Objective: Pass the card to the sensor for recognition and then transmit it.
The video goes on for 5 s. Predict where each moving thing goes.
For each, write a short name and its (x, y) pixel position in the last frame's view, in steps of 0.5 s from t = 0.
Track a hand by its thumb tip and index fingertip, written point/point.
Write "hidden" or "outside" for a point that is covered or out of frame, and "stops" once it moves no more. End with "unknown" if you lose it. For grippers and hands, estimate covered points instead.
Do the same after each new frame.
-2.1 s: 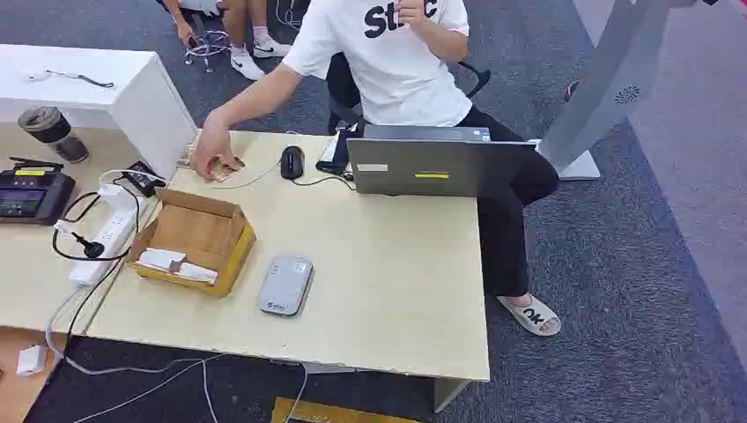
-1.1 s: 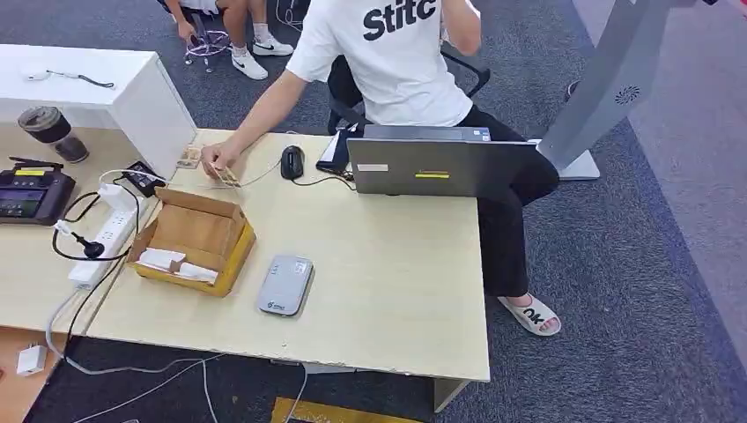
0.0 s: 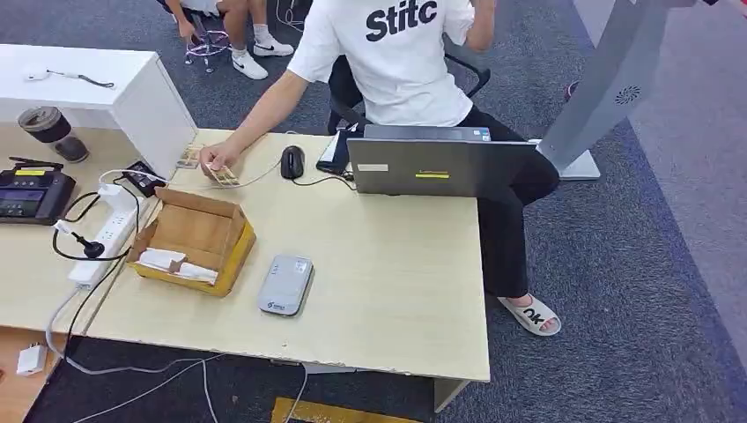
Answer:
yellow patterned card: (223, 175) (219, 174) (210, 174) (187, 162) (191, 161) (189, 165) (168, 190) (161, 187) (190, 203) (228, 225) (266, 248)
five-fingered robot hand: outside outside outside outside outside (69, 263)/(15, 215) (132, 220)/(79, 156) (149, 199)/(141, 172) (181, 211)/(183, 196) (218, 229)/(221, 217) (256, 247)/(259, 238)
human hand on the left: (212, 167)/(210, 178) (209, 164)/(202, 165) (201, 165)/(193, 161) (196, 161)/(189, 154) (201, 159)/(194, 153) (201, 161)/(193, 157) (179, 179)/(169, 180) (172, 178)/(162, 180) (180, 185)/(169, 188) (191, 197)/(178, 199) (202, 208)/(188, 210)

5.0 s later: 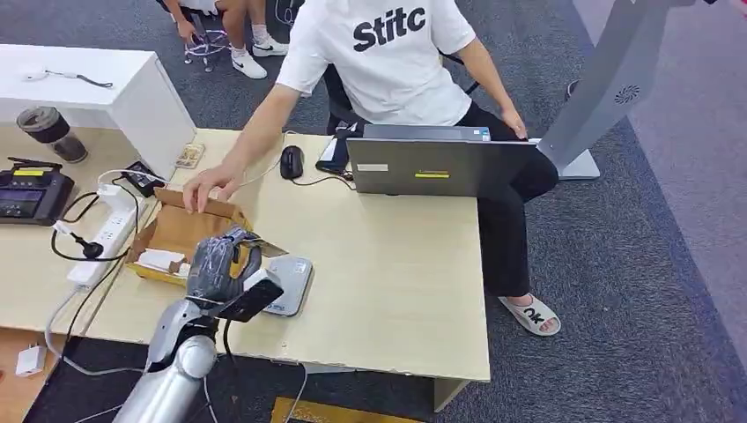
yellow patterned card: (266, 248) (269, 263) (271, 277) (257, 266) (224, 219) (202, 201) (249, 175) (304, 160) (312, 195) (300, 204) (300, 204)
open yellow cardboard box: (191, 242) (195, 236) (198, 229) stops
five-fingered robot hand: (256, 247)/(259, 238) (259, 262)/(265, 255) (263, 277)/(272, 271) (249, 267)/(257, 260) (215, 223)/(218, 213) (194, 210)/(195, 196) (179, 213)/(174, 178) (165, 220)/(155, 160) (156, 225)/(145, 156) (154, 250)/(158, 193) (168, 275)/(162, 222)
human hand on the left: (202, 208)/(188, 210) (206, 198)/(191, 200) (209, 189)/(193, 189) (204, 177)/(192, 178) (194, 176)/(183, 174) (198, 190)/(177, 185) (248, 172)/(236, 176) (298, 159)/(299, 171) (289, 184)/(293, 193) (241, 175)/(230, 185) (221, 182)/(197, 190)

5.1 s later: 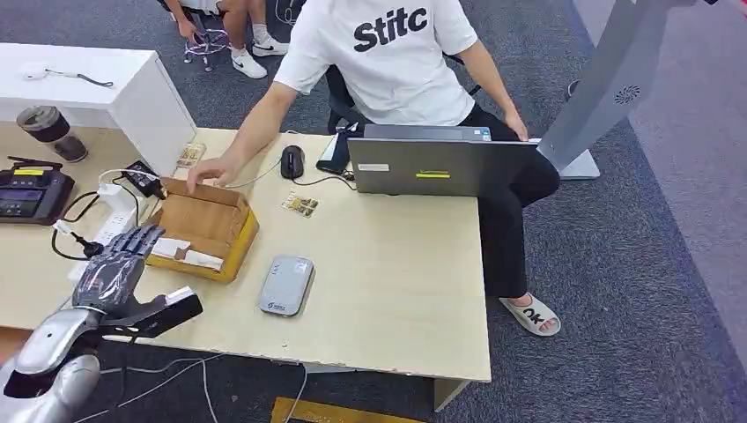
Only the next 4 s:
open yellow cardboard box: (197, 230) (186, 242) (182, 246) (182, 247) (182, 248) (182, 248) (181, 248) (179, 250) (174, 252)
thin brownish card: hidden hidden hidden hidden (176, 269) (158, 235) (128, 175) (107, 131) (113, 133)
five-fingered robot hand: (170, 280)/(162, 228) (178, 278)/(171, 225) (179, 279)/(180, 235) (178, 279)/(184, 258) (173, 273)/(177, 262) (155, 240)/(158, 227) (124, 182)/(124, 168) (98, 139)/(97, 128) (100, 143)/(102, 133)
human hand on the left: (217, 183)/(190, 192) (203, 196)/(177, 204) (200, 199)/(174, 208) (200, 199)/(173, 205) (195, 191)/(176, 195) (180, 174)/(174, 178) (150, 152)/(142, 155) (119, 127)/(112, 136) (123, 126)/(116, 137)
human hand on the right: (517, 136)/(525, 141) (517, 136)/(525, 141) (517, 136)/(525, 141) (517, 136)/(525, 141) (518, 134)/(526, 140) (518, 132)/(528, 138) (517, 132)/(526, 138) (509, 128)/(519, 135) (488, 107)/(504, 118)

